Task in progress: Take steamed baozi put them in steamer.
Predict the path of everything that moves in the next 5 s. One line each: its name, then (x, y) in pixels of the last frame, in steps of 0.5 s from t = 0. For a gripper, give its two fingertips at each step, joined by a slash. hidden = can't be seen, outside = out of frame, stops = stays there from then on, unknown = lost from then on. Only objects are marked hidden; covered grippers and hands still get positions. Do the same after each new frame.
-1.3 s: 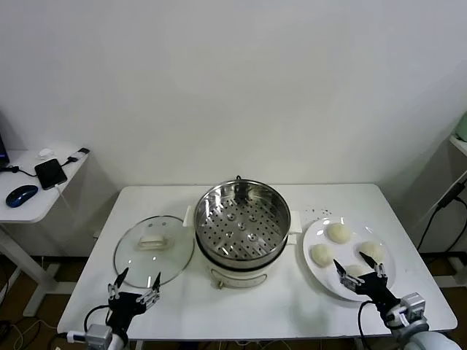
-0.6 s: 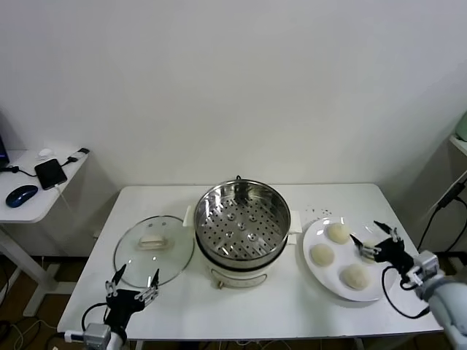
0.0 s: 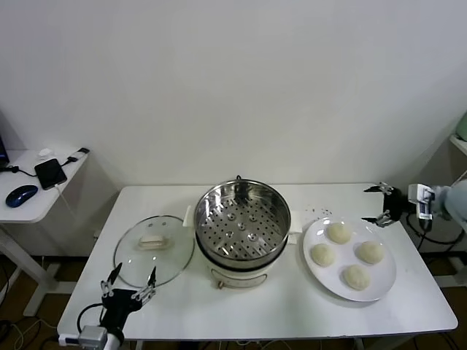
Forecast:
white baozi: (339, 233) (339, 233) (339, 233) (339, 233) (338, 233) (337, 233) (337, 226) (332, 212) (307, 180) (277, 187) (247, 195)
robot's left gripper: (120, 265)/(153, 268) (115, 265)/(149, 267) (115, 267)/(149, 269) (116, 269)/(150, 271) (116, 269)/(150, 271) (119, 270)/(152, 272) (120, 270)/(154, 273) (125, 265)/(158, 268) (127, 261)/(161, 264) stops
robot's right gripper: (363, 199)/(365, 226) (351, 214)/(360, 240) (341, 220)/(351, 244) (338, 220)/(347, 244) (336, 223)/(344, 246) (338, 224)/(345, 247) (338, 226)/(343, 241) (329, 198)/(334, 213) (289, 165)/(298, 180) (251, 175)/(266, 186) (240, 197)/(257, 203)

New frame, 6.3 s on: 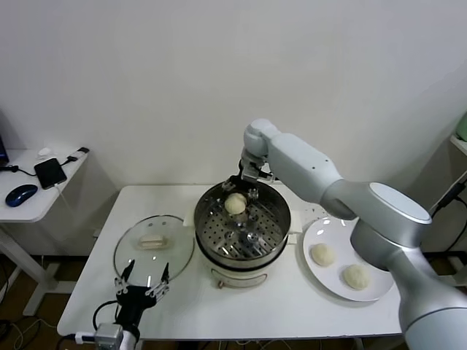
white baozi: (322, 254) (322, 254) (322, 254) (322, 254) (322, 254) (322, 254) (322, 254) (321, 250) (319, 229) (316, 207) (307, 193)
robot's right gripper: (227, 200)/(251, 209) (238, 180)/(264, 190) (282, 163)/(304, 184) (318, 195)/(328, 221) (321, 225)/(329, 250) (324, 237)/(330, 262) (321, 243)/(328, 268) (320, 246)/(326, 270) (325, 249)/(327, 259) (329, 223)/(331, 230) (301, 186)/(303, 194)

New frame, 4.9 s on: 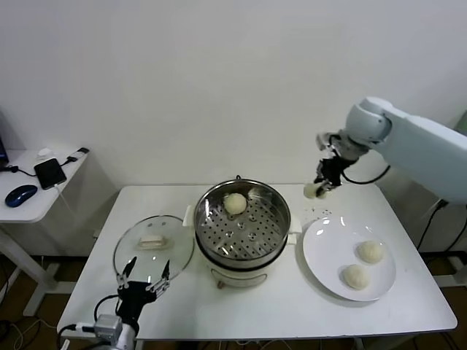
white baozi: (314, 190) (278, 203) (241, 215) (218, 224) (216, 226) stops
robot's left gripper: (135, 259)/(167, 262) (134, 254)/(166, 257) (132, 252)/(165, 254) (132, 251)/(165, 253) (134, 251)/(166, 252) (136, 252)/(169, 254) (137, 257)/(170, 259) stops
robot's right gripper: (310, 189)/(312, 196) (255, 191)/(257, 199) (224, 213)/(225, 222) (217, 224)/(217, 236) (217, 213)/(219, 238) (269, 188)/(274, 214) (332, 214)/(341, 242) (350, 246)/(361, 273) (358, 262)/(370, 289) (354, 263)/(365, 289) (352, 265)/(363, 292)

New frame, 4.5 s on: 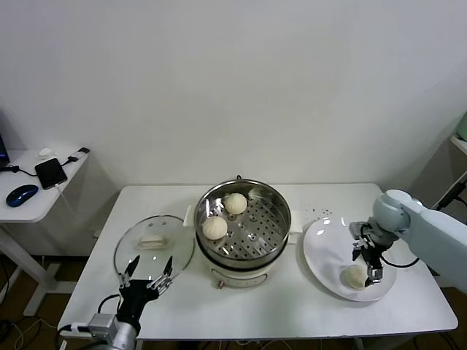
white baozi: (356, 276) (356, 276) (350, 257) (344, 238) (327, 216) (276, 198) (252, 223) (244, 243) (244, 247) stops
robot's right gripper: (354, 263)/(365, 289) (352, 265)/(363, 292) (353, 268)/(361, 287) (355, 260)/(361, 276) (325, 200)/(330, 215) (266, 196)/(279, 209) (242, 229)/(261, 233) (236, 248)/(254, 247) (234, 250)/(258, 248) (237, 220)/(267, 228) (300, 190)/(317, 214)

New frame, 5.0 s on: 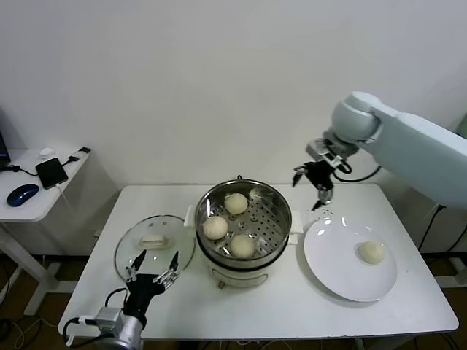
white baozi: (371, 252) (371, 252) (371, 252) (371, 252) (369, 252) (368, 251) (371, 247) (368, 227) (319, 187) (274, 192) (267, 208)
robot's left gripper: (145, 252)/(176, 253) (145, 257)/(175, 256) (140, 260)/(171, 259) (141, 261)/(171, 260) (141, 262)/(171, 261) (142, 263)/(172, 262) (142, 262)/(172, 261) (144, 257)/(174, 257) (140, 250)/(172, 252) stops
robot's right gripper: (300, 190)/(317, 214) (347, 208)/(359, 233) (357, 229)/(368, 253) (363, 238)/(374, 262) (366, 242)/(376, 265) (364, 243)/(374, 266) (366, 243)/(373, 259) (362, 223)/(368, 239) (314, 182)/(319, 199) (272, 187)/(276, 203) (266, 205)/(268, 221)

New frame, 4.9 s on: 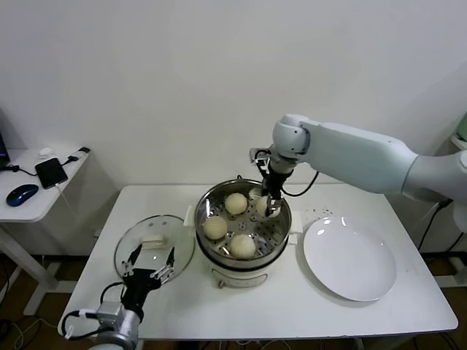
white baozi: (268, 206) (266, 215) stops
robot's left gripper: (140, 247)/(172, 249) (140, 247)/(172, 249) (140, 248)/(172, 251) (137, 244)/(169, 244) (135, 240)/(167, 239) (127, 235)/(159, 235) (119, 228)/(149, 238) (129, 225)/(141, 243) (142, 227)/(149, 246) (151, 227)/(155, 246) (148, 223)/(151, 241)
robot's right gripper: (266, 202)/(268, 218) (265, 210)/(268, 227) (264, 205)/(267, 228) (261, 172)/(259, 198) (275, 134)/(258, 156) (329, 156)/(304, 162) (351, 210)/(326, 210) (360, 227)/(334, 226) (363, 232)/(338, 230) (365, 236)/(340, 233) (366, 239)/(341, 236)

